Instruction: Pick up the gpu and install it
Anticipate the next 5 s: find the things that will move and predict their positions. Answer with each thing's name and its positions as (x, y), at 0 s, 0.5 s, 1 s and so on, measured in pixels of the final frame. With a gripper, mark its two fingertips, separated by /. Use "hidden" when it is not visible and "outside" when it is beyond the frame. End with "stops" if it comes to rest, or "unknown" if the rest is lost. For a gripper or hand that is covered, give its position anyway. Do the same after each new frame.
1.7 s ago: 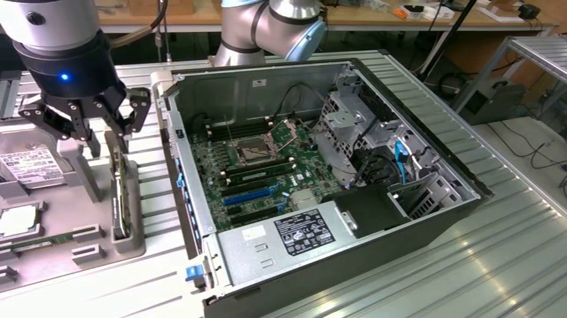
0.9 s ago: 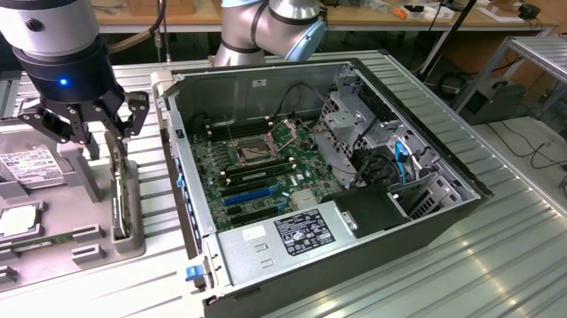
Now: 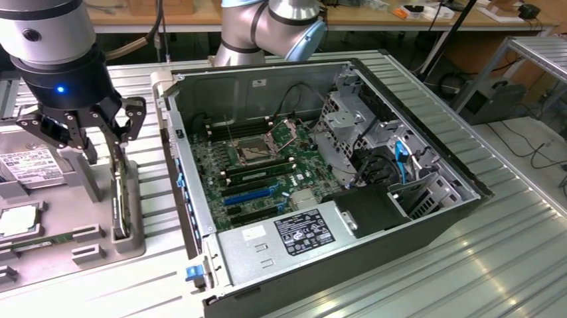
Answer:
black two-finger gripper: (93, 163)/(121, 160) (92, 165)/(121, 161) (92, 166)/(121, 162) (93, 168)/(121, 164) (93, 170)/(121, 167) (93, 173)/(121, 169) (93, 175)/(121, 171) (93, 178)/(121, 175) (94, 183)/(122, 179) (95, 186)/(123, 182) (96, 188)/(125, 184)

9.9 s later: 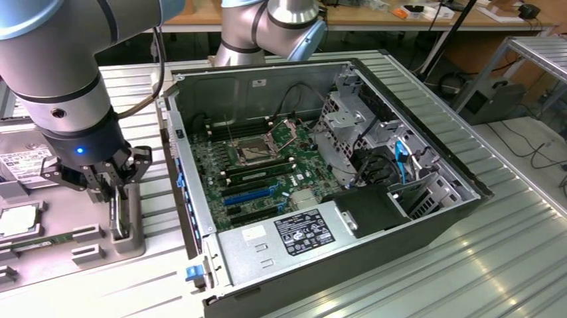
black two-finger gripper: (107, 201)/(125, 198) (107, 201)/(125, 198) (107, 201)/(125, 198) (107, 201)/(125, 198) (107, 200)/(125, 197) (106, 199)/(124, 197) (106, 199)/(124, 196) (105, 198)/(124, 195) (104, 195)/(123, 193) (103, 192)/(122, 189) (101, 188)/(120, 185)

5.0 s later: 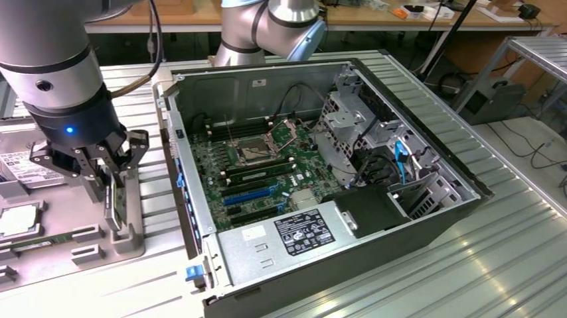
graphics card: (114, 184) (113, 181) (111, 178) (109, 175) (108, 172) (107, 170) (106, 168) (106, 166) (104, 164) (103, 162) (102, 159)
black two-finger gripper: (101, 188)/(120, 185) (99, 184)/(119, 181) (97, 180)/(117, 177) (95, 176)/(116, 173) (93, 172)/(114, 169) (92, 170)/(113, 167) (91, 169)/(113, 166) (90, 166)/(112, 164) (89, 163)/(111, 160) (88, 161)/(109, 158) (86, 158)/(108, 155)

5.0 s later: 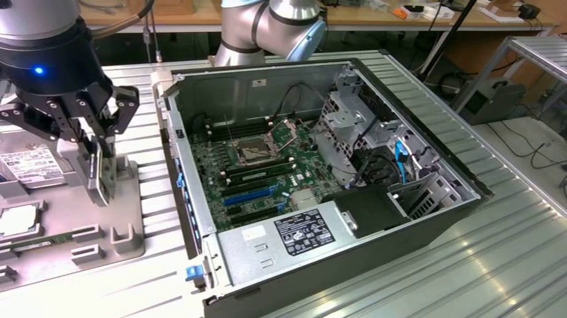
graphics card: (102, 159) (101, 157) (100, 154) (98, 151) (96, 149) (95, 146) (94, 143) (92, 140) (91, 137) (90, 133) (88, 130)
black two-finger gripper: (86, 158)/(108, 155) (85, 156)/(107, 153) (84, 153)/(106, 150) (82, 149)/(104, 147) (80, 146)/(103, 143) (79, 142)/(101, 140) (77, 140)/(100, 137) (75, 136)/(98, 134) (74, 133)/(97, 130) (72, 129)/(95, 126) (70, 125)/(94, 122)

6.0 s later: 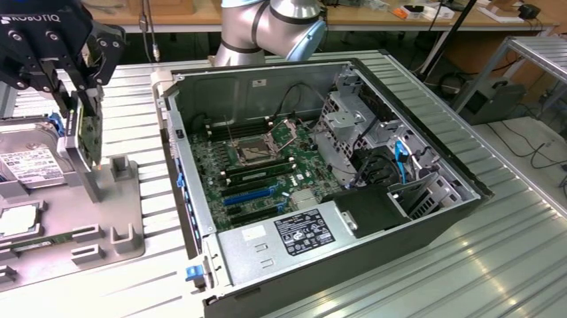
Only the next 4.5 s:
graphics card: (85, 123) (84, 121) (84, 119) (83, 118) (86, 118) (88, 118) (91, 117) (97, 117) (107, 117) (114, 117)
black two-finger gripper: (66, 117)/(91, 114) (65, 115)/(90, 112) (64, 113)/(89, 110) (64, 111)/(89, 109) (67, 111)/(92, 108) (69, 110)/(94, 108) (73, 110)/(97, 108) (78, 109)/(103, 107) (89, 109)/(114, 106) (97, 109)/(121, 106)

